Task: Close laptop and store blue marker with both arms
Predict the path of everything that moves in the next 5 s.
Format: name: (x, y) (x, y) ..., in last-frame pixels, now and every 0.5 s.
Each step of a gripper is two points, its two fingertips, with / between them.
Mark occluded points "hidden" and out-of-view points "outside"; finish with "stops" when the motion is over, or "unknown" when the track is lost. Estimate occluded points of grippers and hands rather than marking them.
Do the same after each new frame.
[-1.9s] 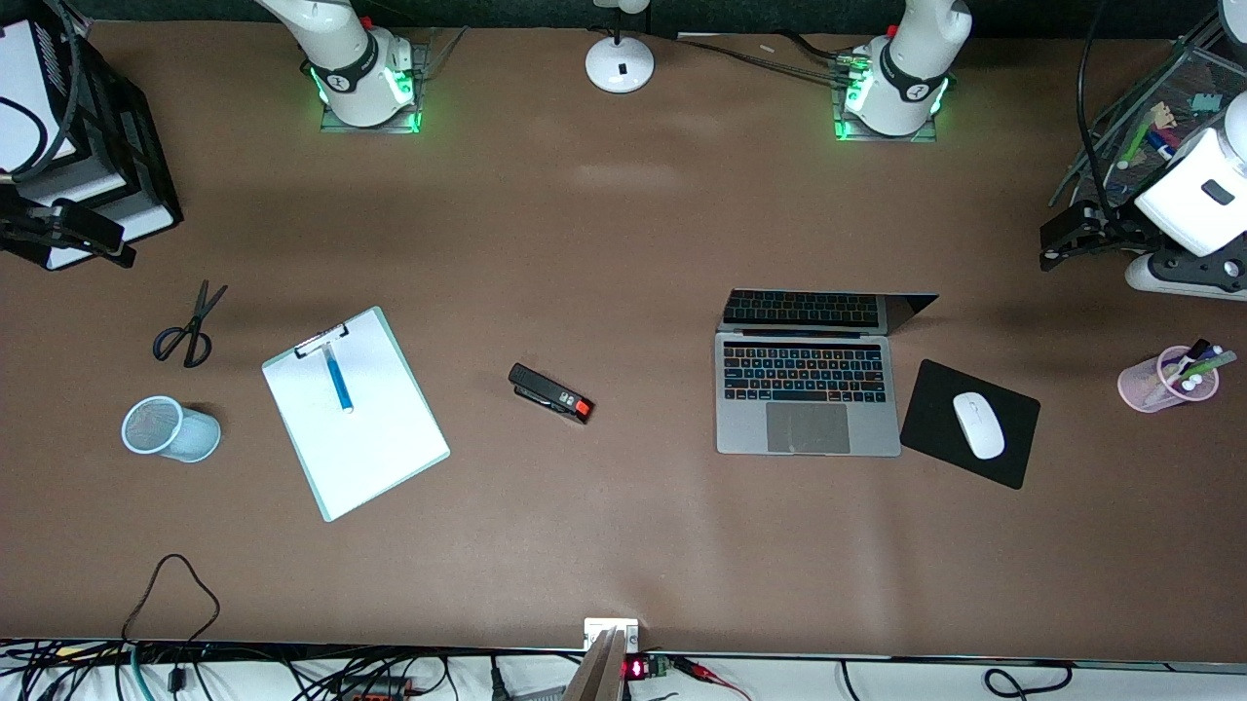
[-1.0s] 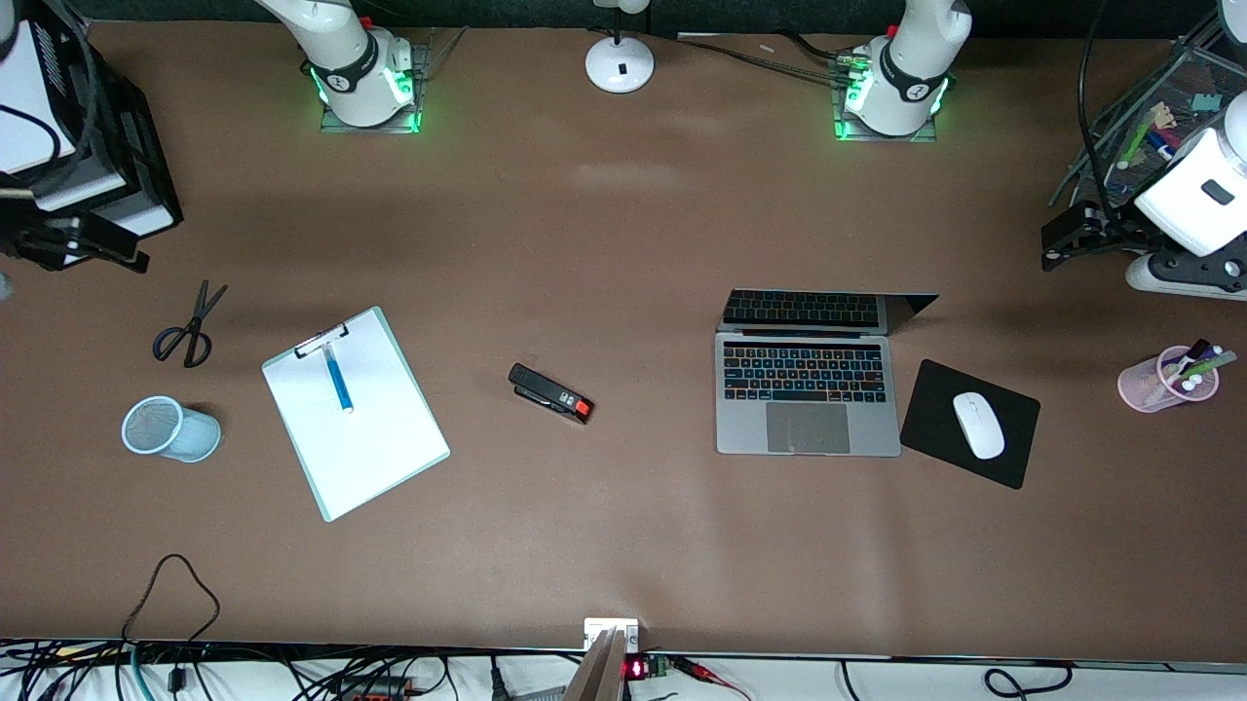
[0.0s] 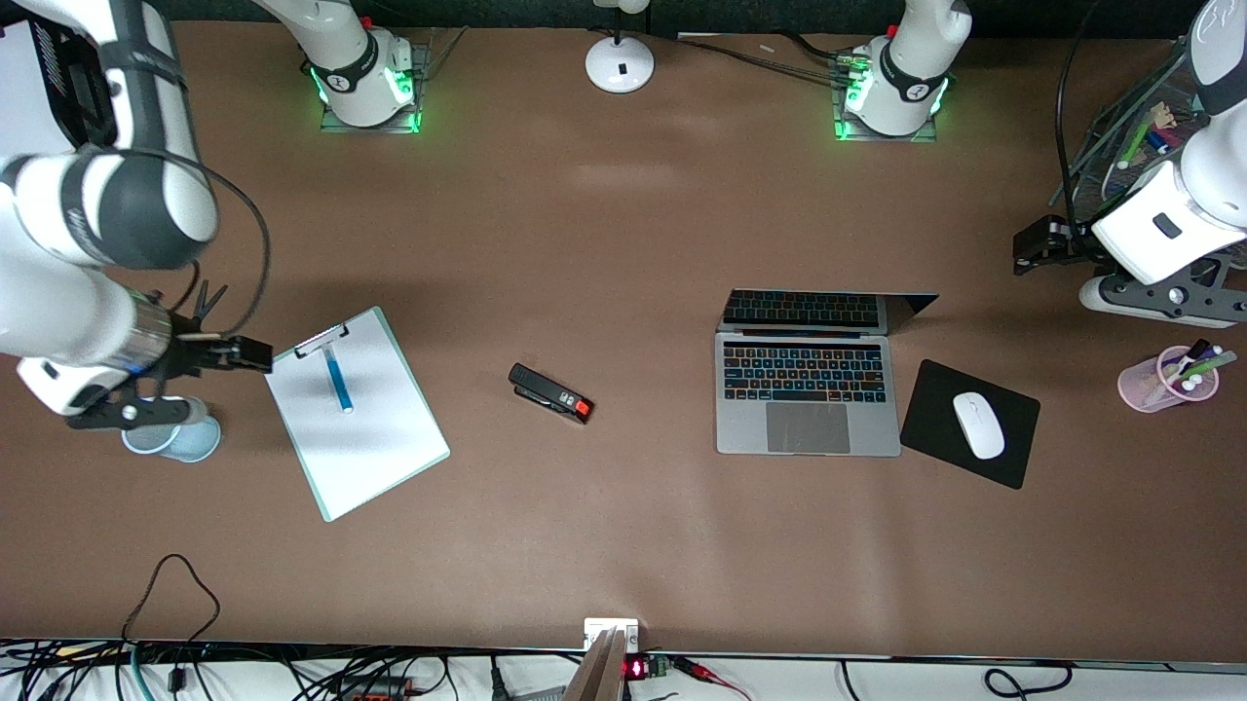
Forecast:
robot's left gripper: (1016, 268)/(1089, 279) (1029, 273)/(1048, 276) (1012, 252)/(1012, 252) (930, 242)/(930, 242) (876, 250)/(877, 250) (855, 279)/(856, 279) (846, 300)/(847, 300) (838, 327)/(839, 327) (829, 352)/(829, 352) (826, 380)/(826, 380) (828, 407)/(829, 407)
robot's right gripper: (199, 371)/(265, 367) (250, 391)/(310, 383) (268, 412)/(323, 396) (288, 419)/(339, 401) (309, 408)/(354, 390) (320, 410)/(351, 397) (323, 414)/(351, 402) (330, 412)/(351, 403) (333, 411)/(353, 403) (339, 409)/(348, 405) (339, 418)/(348, 414)

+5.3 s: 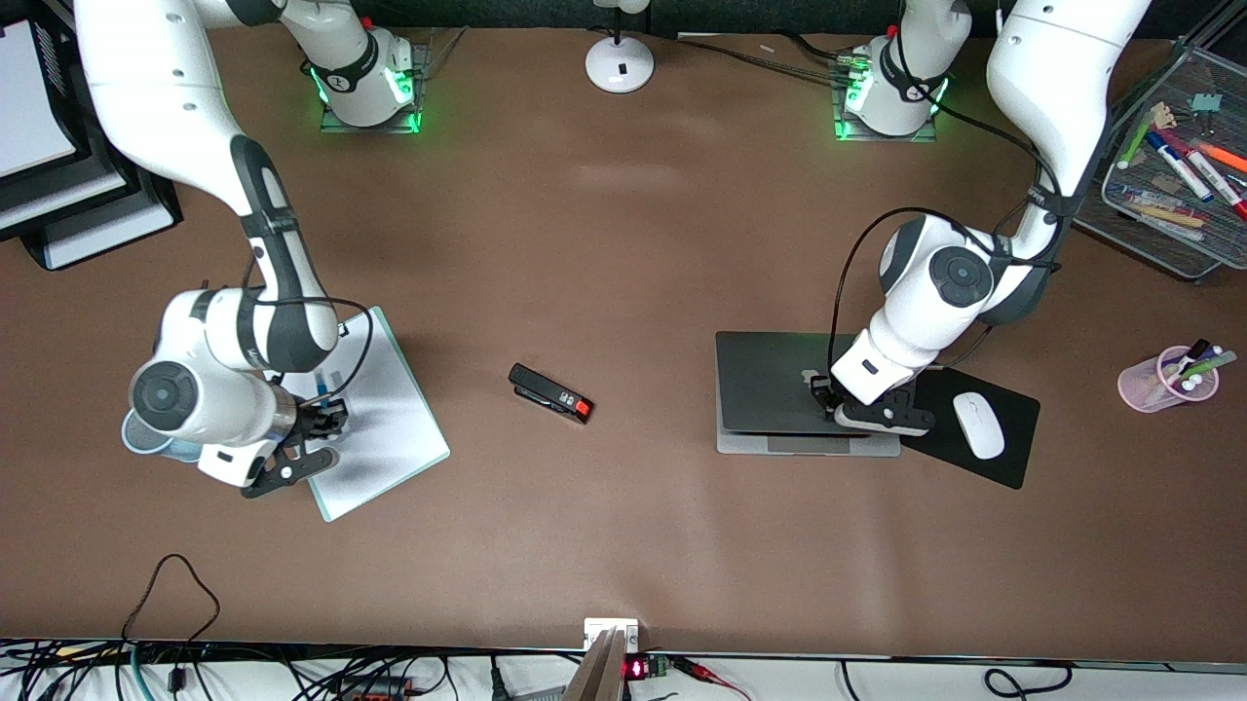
blue marker: hidden hidden hidden (145, 395) (118, 389) (117, 389) (128, 394) (130, 405) (135, 415) (144, 417) (148, 419)
robot's left gripper: (825, 415)/(826, 415) (826, 423)/(826, 423) (817, 430)/(818, 430) (815, 434)/(816, 434) (816, 436)/(816, 436) (840, 426)/(841, 426) (897, 374)/(898, 374) (927, 326)/(952, 331) (935, 302)/(1008, 314) (992, 263)/(1070, 277) (1032, 252)/(1111, 261)
robot's right gripper: (325, 434)/(334, 430) (263, 430)/(273, 424) (194, 405)/(202, 396) (144, 398)/(150, 387) (118, 391)/(124, 380) (115, 386)/(121, 375) (116, 386)/(123, 376) (133, 399)/(138, 389) (129, 412)/(134, 401) (138, 411)/(143, 401) (150, 412)/(155, 402)

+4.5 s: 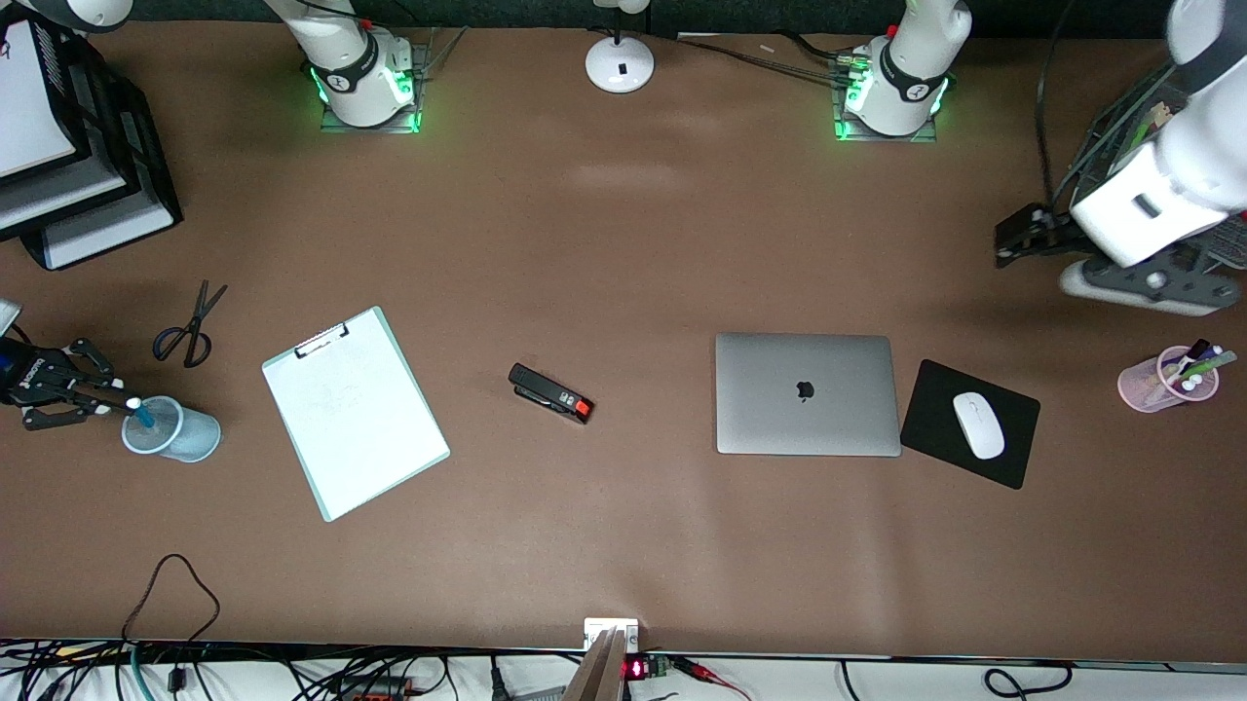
blue marker: (144, 417) (148, 419) (152, 420) (159, 425) (166, 427) stops
robot's left gripper: (995, 262)/(1073, 276) (1032, 252)/(1112, 262) (1010, 255)/(1088, 266) stops
robot's right gripper: (138, 411)/(144, 401) (151, 412)/(156, 403) (146, 418)/(151, 409) (151, 423)/(156, 414) (159, 425)/(164, 416) (128, 445)/(155, 400) (78, 444)/(111, 383) (69, 438)/(101, 371) (93, 431)/(126, 362) (134, 400)/(179, 340) (159, 361)/(223, 320)

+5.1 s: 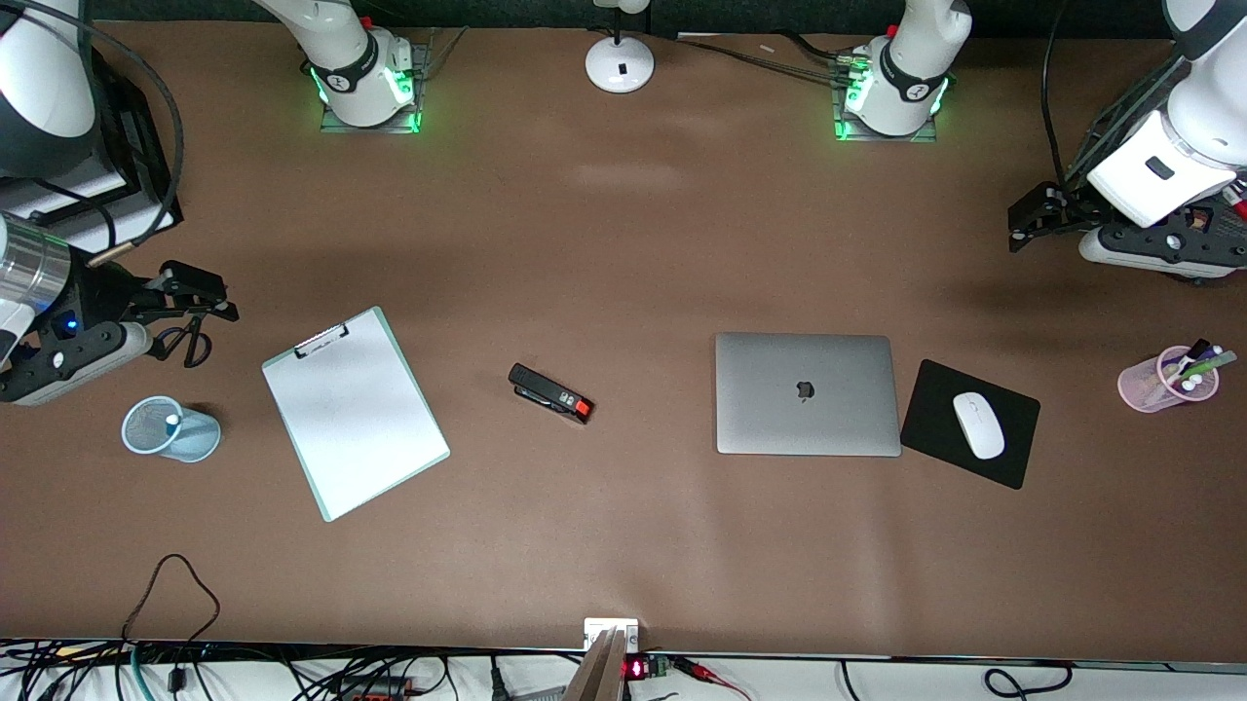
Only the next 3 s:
robot's right gripper: (163, 349)/(230, 315) (142, 285)/(212, 277) (48, 249)/(131, 252) (55, 249)/(134, 253) (38, 258)/(117, 263) (37, 232)/(115, 237) (37, 231)/(116, 235)

